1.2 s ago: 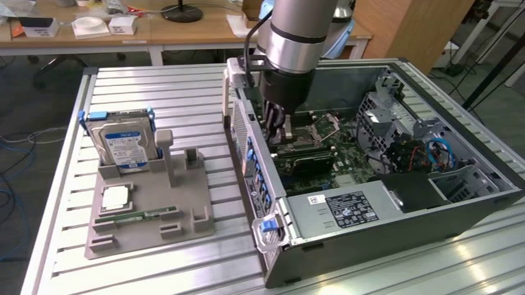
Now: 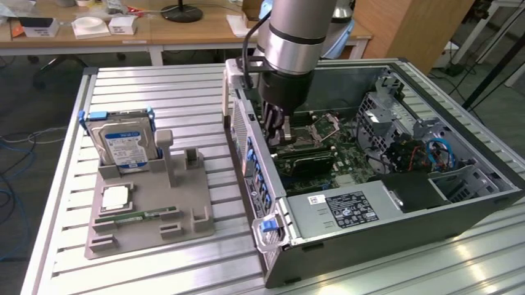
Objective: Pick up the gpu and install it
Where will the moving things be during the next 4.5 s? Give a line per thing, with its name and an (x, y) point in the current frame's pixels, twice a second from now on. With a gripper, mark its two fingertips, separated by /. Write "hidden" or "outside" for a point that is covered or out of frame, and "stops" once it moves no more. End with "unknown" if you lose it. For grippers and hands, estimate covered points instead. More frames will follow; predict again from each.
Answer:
gripper: (267, 153)/(268, 153) (267, 152)/(267, 152) (267, 151)/(267, 151) (265, 152)/(266, 152) (265, 152)/(265, 152) (266, 153)/(266, 154) (266, 151)/(266, 151) (267, 147)/(267, 148) (273, 146)/(274, 146) (281, 144)/(281, 144)

